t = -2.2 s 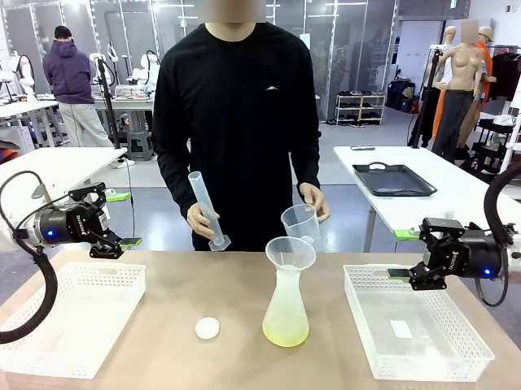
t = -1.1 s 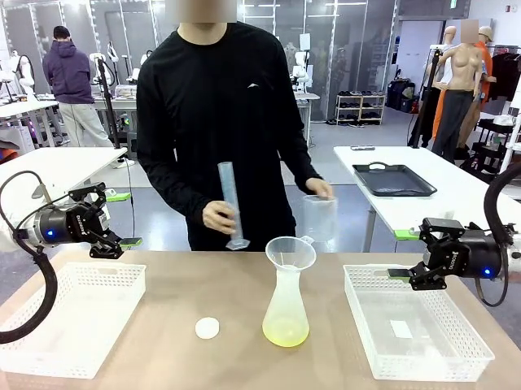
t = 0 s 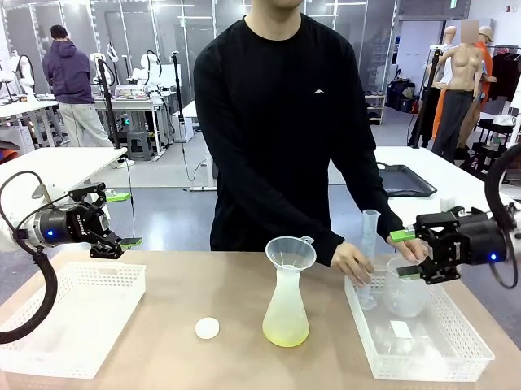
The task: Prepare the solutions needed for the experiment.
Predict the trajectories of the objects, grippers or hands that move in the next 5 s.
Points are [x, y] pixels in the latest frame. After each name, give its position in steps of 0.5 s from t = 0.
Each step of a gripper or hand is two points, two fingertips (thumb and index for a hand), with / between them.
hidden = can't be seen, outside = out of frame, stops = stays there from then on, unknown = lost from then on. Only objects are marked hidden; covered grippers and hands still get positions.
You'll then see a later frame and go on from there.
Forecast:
hand on the left: [369, 262]/[373, 271] [294, 227]/[293, 236] [202, 249]/[197, 259] [180, 257]/[174, 266] outside outside outside outside outside outside outside
hand on the right: [409, 257]/[423, 260] [353, 237]/[363, 243] [306, 237]/[312, 245] [295, 236]/[302, 241] [291, 236]/[297, 243] [292, 238]/[298, 244] [294, 239]/[301, 246] [296, 241]/[302, 247] [293, 243]/[300, 249] stops
robot's right gripper: [395, 272]/[391, 238] [418, 253]/[391, 225] [425, 246]/[394, 220] [425, 246]/[395, 220] [396, 246]/[363, 221] [348, 241]/[312, 219] [342, 244]/[306, 223] [333, 262]/[296, 242] [324, 270]/[294, 254] [313, 265]/[298, 258] [304, 263]/[304, 262]

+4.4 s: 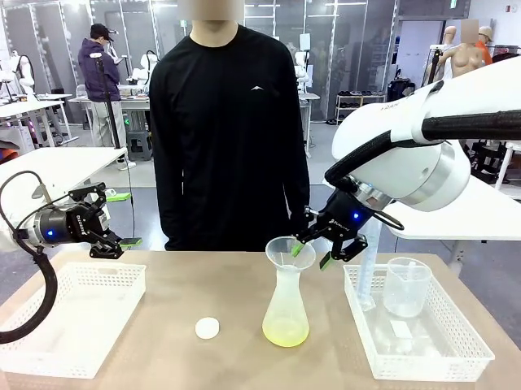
clear plastic funnel: [291, 259] [290, 259] [289, 258] [290, 245] [294, 225] [298, 210] [333, 220] [422, 257] [443, 274] [434, 296] [424, 319]
conical flask with yellow liquid: [286, 310] [286, 310] [286, 310] [286, 310] [286, 310] [286, 310] [286, 310] [286, 310] [284, 309] [274, 300] [264, 291]
hand on the right: [291, 243]/[298, 249] [291, 243]/[298, 249] [291, 243]/[298, 249] [292, 244]/[298, 250] [293, 246]/[299, 252] [294, 247]/[300, 252] [294, 248]/[300, 253] [291, 247]/[298, 252] [280, 240]/[286, 247] [272, 240]/[278, 252] [264, 240]/[269, 257]
robot's right gripper: [314, 266]/[297, 257] [305, 263]/[303, 262] [305, 262]/[304, 261] [306, 250]/[305, 250] [312, 227]/[310, 226] [316, 208]/[315, 207] [348, 219]/[346, 219] [445, 255]/[443, 254] [467, 278]/[465, 277] [447, 304]/[445, 303] [440, 311]/[427, 305]

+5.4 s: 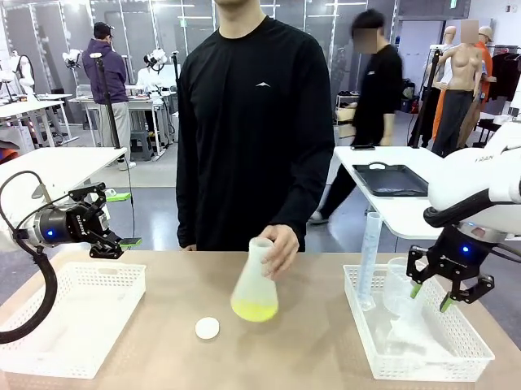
conical flask with yellow liquid: [256, 284] [262, 268] [269, 252] [266, 243] [249, 244] [233, 245] [237, 247] [243, 250] [239, 253] [236, 281] [233, 310]
white screw cap: [207, 328] [207, 328] [207, 328] [211, 308] [221, 256] [230, 205] [234, 208] [241, 213] [236, 218] [234, 245] [231, 272]
hand on the left: [195, 253]/[189, 265] [203, 271]/[196, 286] [210, 289]/[204, 307] [216, 282]/[212, 299] [221, 241]/[219, 250] [225, 200]/[227, 200] [232, 196]/[231, 209] [237, 195]/[232, 204] [246, 212]/[235, 225] [247, 240]/[230, 254] [247, 267]/[225, 284]
hand on the right: [257, 240]/[263, 261] [260, 227]/[269, 244] [264, 215]/[275, 227] [261, 206]/[270, 218] [251, 204]/[249, 220] [240, 202]/[228, 223] [244, 203]/[233, 219] [249, 206]/[243, 222] [251, 208]/[246, 223] [279, 221]/[278, 232] [307, 234]/[310, 241]
robot's right gripper: [440, 309]/[414, 296] [445, 311]/[411, 294] [445, 311]/[411, 294] [436, 302]/[404, 284] [399, 263]/[376, 241] [370, 245]/[359, 218] [365, 239]/[364, 210] [360, 236]/[363, 206] stops

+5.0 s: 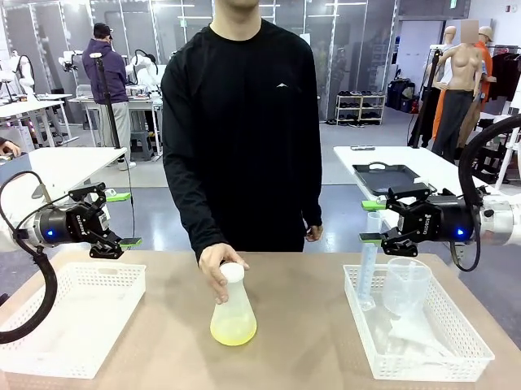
clear graduated cylinder: [369, 262] [369, 262] [369, 262] [369, 262] [369, 262] [369, 262] [369, 262] [368, 261] [362, 252] [338, 222] [330, 197]
clear plastic beaker: [406, 288] [406, 288] [406, 288] [406, 288] [406, 288] [406, 288] [406, 288] [406, 287] [398, 279] [367, 245] [356, 216]
clear plastic funnel: [416, 336] [416, 336] [416, 336] [416, 336] [416, 336] [416, 336] [416, 336] [415, 336] [405, 324] [367, 274] [355, 237]
white plastic basket: [413, 323] [413, 323] [413, 323] [413, 323] [413, 323] [413, 323] [413, 323] [412, 323] [402, 313] [365, 269] [352, 232]
hand on the left: [247, 267]/[225, 284] [214, 258]/[201, 270] [187, 252]/[181, 261] [188, 254]/[181, 263] outside [299, 227]/[295, 236] [353, 279]/[358, 294] [422, 346]/[429, 362] [409, 337]/[416, 351] [357, 281]/[362, 291] [348, 241]/[350, 247]
hand on the right: [307, 234]/[310, 241] [298, 239]/[302, 244] [291, 242]/[295, 246] [293, 237]/[295, 241] [296, 232]/[295, 237] [303, 224]/[300, 229] [334, 227]/[331, 234] [360, 252]/[365, 262] [371, 250]/[377, 260] [347, 225]/[357, 227] [339, 203]/[348, 202]
robot's left gripper: [130, 200]/[141, 240] [130, 200]/[141, 240] [130, 200]/[141, 240] [130, 200]/[141, 240] [130, 200]/[141, 240] [151, 190]/[166, 214] [165, 199]/[179, 208] [165, 194]/[179, 199] [169, 220]/[181, 205] [168, 212]/[180, 197] [193, 214]/[209, 194]

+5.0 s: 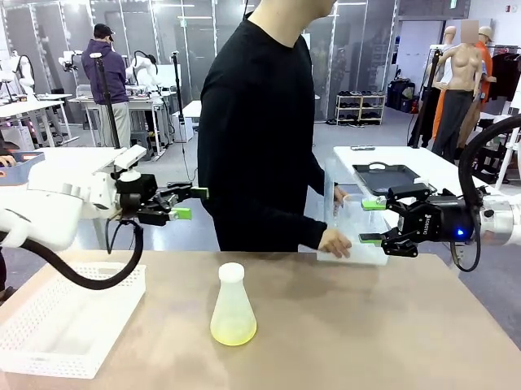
clear graduated cylinder: [330, 197] [338, 163] [356, 148] [367, 151] [374, 154] stops
clear plastic beaker: [356, 216] [363, 178] [376, 160] [385, 165] [391, 167] stops
clear plastic funnel: [355, 237] [365, 195] [384, 173] [393, 175] [399, 176] stops
white plastic basket: [352, 232] [360, 193] [378, 172] [388, 174] [394, 175] stops
hand on the left: [348, 241]/[350, 247] [368, 194]/[367, 206] [385, 172]/[383, 181] [395, 174]/[393, 183] [401, 175]/[399, 184] [401, 175]/[400, 184] [403, 176]/[402, 184] [411, 175]/[405, 184] [414, 175]/[406, 184] [410, 176]/[404, 184] [408, 176]/[403, 184]
hand on the right: [339, 203]/[348, 202] [343, 169]/[351, 173] [358, 155]/[367, 155] [367, 158]/[377, 159] [373, 160]/[383, 161] stops
robot's left gripper: [193, 214]/[209, 194] [209, 228]/[229, 205] [204, 239]/[228, 216] [205, 240]/[228, 218] [212, 257]/[236, 235] [210, 274]/[239, 252] [212, 279]/[240, 257] [213, 283]/[240, 261] [216, 291]/[242, 269] [223, 294]/[250, 272] [226, 297]/[255, 277]

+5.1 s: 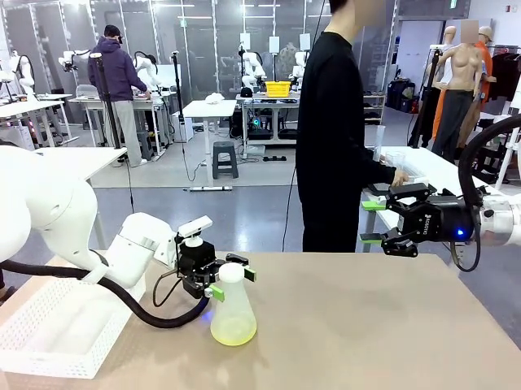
conical flask with yellow liquid: [233, 310] [233, 310] [231, 305] [230, 300] [229, 296] [208, 259] [166, 231] [106, 229] [78, 249] [72, 269] [75, 281]
white screw cap: [231, 272] [231, 272] [230, 267] [228, 261] [227, 256] [209, 215] [164, 186] [96, 187] [64, 209] [58, 231] [61, 245]
robot's left gripper: [226, 297]/[255, 278] [230, 294]/[255, 280] [242, 289]/[249, 284] [242, 288]/[249, 283] [242, 277]/[249, 273] [230, 236]/[238, 233] [182, 206]/[191, 203] [115, 200]/[123, 196] [80, 218]/[86, 213] [83, 246]/[88, 241] [89, 263]/[93, 258]

